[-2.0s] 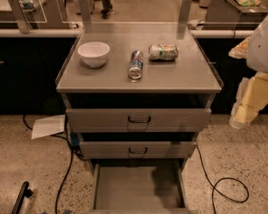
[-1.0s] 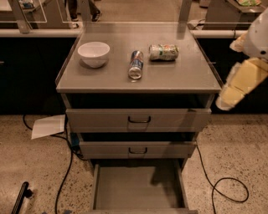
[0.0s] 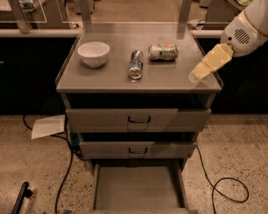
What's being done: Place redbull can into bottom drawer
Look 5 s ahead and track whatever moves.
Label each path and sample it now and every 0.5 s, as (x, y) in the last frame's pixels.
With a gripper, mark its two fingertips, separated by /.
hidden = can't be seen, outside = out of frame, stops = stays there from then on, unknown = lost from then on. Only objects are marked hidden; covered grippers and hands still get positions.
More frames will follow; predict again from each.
robot gripper with yellow fingers: (192, 79)/(219, 54) (181, 77)/(210, 59) (152, 72)/(183, 58) (123, 72)/(154, 59) (124, 70)/(155, 59) (124, 66)/(155, 57) (120, 58)/(151, 52) (118, 61)/(152, 56) (116, 64)/(152, 61) (113, 67)/(150, 64) (115, 69)/(149, 66)

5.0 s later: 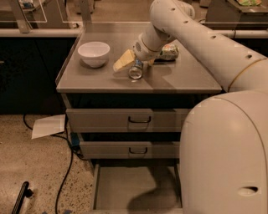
blue and silver Red Bull can: (136, 65) (136, 64) (135, 64) (135, 63) (144, 69) (157, 80) (167, 94) (171, 103) (172, 107) (168, 117) (165, 137)
robot gripper with yellow fingers: (115, 69)/(149, 66) (123, 69)/(143, 65) (129, 70)/(139, 63) (129, 69)/(139, 62) (138, 75)/(148, 68) (150, 87)/(159, 78) (160, 102)/(168, 91) (163, 112)/(170, 100) (164, 114)/(171, 103) (159, 124)/(166, 113) (157, 141)/(164, 133)

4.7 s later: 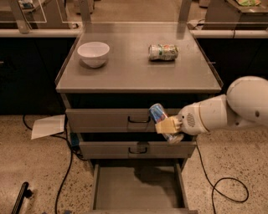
blue and silver Red Bull can: (166, 124) (165, 143) (164, 154) (164, 161) (163, 169) (161, 177) (157, 181) (154, 183) stops
robot gripper with yellow fingers: (157, 130)/(164, 120) (156, 147)/(164, 139) (156, 157)/(163, 150) (156, 162)/(163, 157) (156, 170)/(162, 166) (154, 177)/(161, 174) (151, 181)/(157, 178) (148, 182)/(155, 181) stops

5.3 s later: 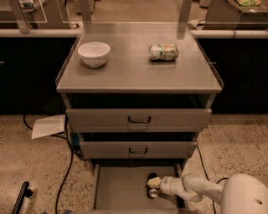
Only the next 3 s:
blue and silver Red Bull can: (153, 185) (154, 186) (154, 186) (152, 187) (148, 188) (144, 191) (139, 193)
robot gripper with yellow fingers: (148, 184)/(154, 183) (148, 185)/(155, 185) (149, 185)/(155, 185) (146, 182)/(156, 189) (145, 180)/(157, 190) (144, 177)/(158, 190) (144, 174)/(160, 190)

